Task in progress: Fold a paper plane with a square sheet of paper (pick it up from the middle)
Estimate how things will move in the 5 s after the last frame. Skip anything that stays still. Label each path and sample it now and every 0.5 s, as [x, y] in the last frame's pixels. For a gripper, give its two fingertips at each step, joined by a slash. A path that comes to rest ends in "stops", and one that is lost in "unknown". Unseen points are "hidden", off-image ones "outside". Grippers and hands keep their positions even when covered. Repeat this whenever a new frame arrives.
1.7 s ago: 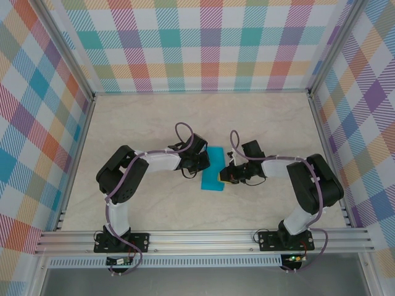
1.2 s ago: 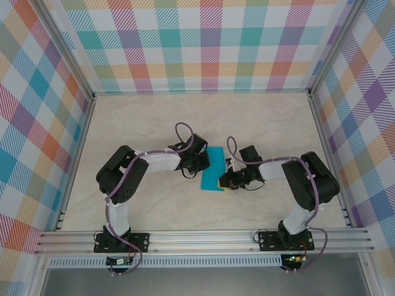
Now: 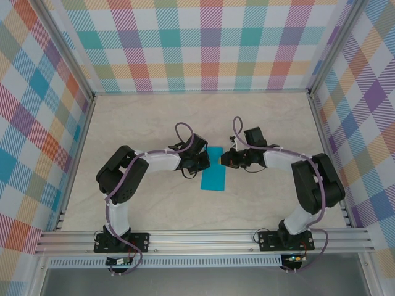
robot's right gripper: [219, 163]/[219, 163] [220, 168]/[221, 168] [220, 159]/[220, 159] [221, 162]/[221, 162] [220, 155]/[221, 155] [220, 154]/[221, 154] [221, 153]/[222, 153] [221, 147]/[222, 147] [221, 152]/[222, 152] [222, 147]/[224, 148] [218, 181]/[219, 181]

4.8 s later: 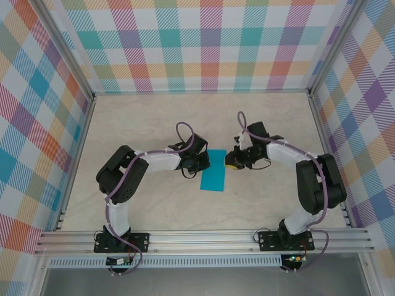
robot's left gripper: [207, 166]/[207, 166] [207, 166]/[207, 166] [207, 166]/[207, 166] [206, 167]/[207, 167] [199, 172]/[204, 170] [201, 172]/[208, 169] [200, 173]/[208, 170] [202, 175]/[209, 172] [205, 175]/[211, 171] stops
robot's right gripper: [224, 164]/[225, 165] [217, 185]/[217, 185] [219, 190]/[220, 190] [221, 171]/[226, 172] [220, 172]/[225, 175] stops

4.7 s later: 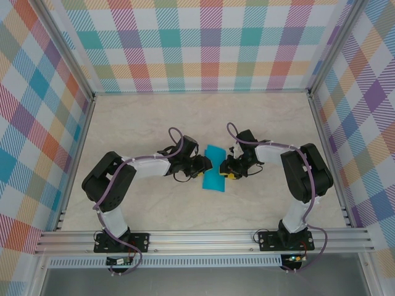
robot's right gripper: [220, 174]/[225, 177] [220, 174]/[225, 177] [220, 174]/[225, 177] [219, 174]/[225, 177] [219, 172]/[227, 175] [209, 183]/[220, 179] [203, 188]/[215, 182] [208, 183]/[213, 180] [212, 181]/[212, 181] [218, 177]/[218, 177] [221, 175]/[221, 175]

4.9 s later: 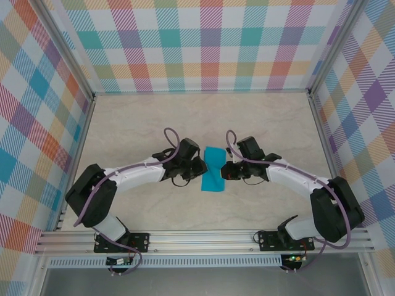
robot's left gripper: [203, 171]/[205, 170] [206, 183]/[208, 182] [202, 184]/[203, 184] [195, 185]/[197, 184] stops

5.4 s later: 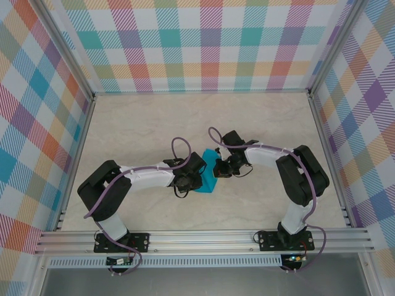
robot's left gripper: [194, 186]/[196, 185] [194, 186]/[196, 185] [195, 185]/[196, 185] [195, 185]/[196, 185] [195, 185]/[196, 185] [195, 186]/[196, 185] [197, 182]/[198, 182] [207, 170]/[207, 170] [207, 174]/[207, 174] stops

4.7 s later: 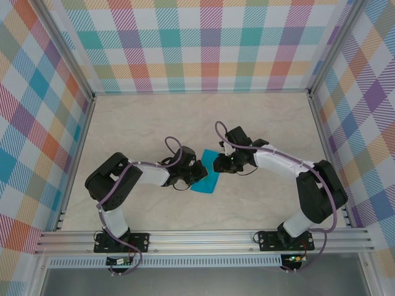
robot's right gripper: [215, 170]/[219, 170] [204, 183]/[205, 183] [206, 187]/[206, 187] [208, 190]/[209, 190] [209, 190]/[209, 191] [206, 189]/[206, 189] [208, 193]/[209, 193] [211, 195]/[212, 196] [206, 184]/[207, 185] [208, 190]/[208, 190] [208, 190]/[208, 190]

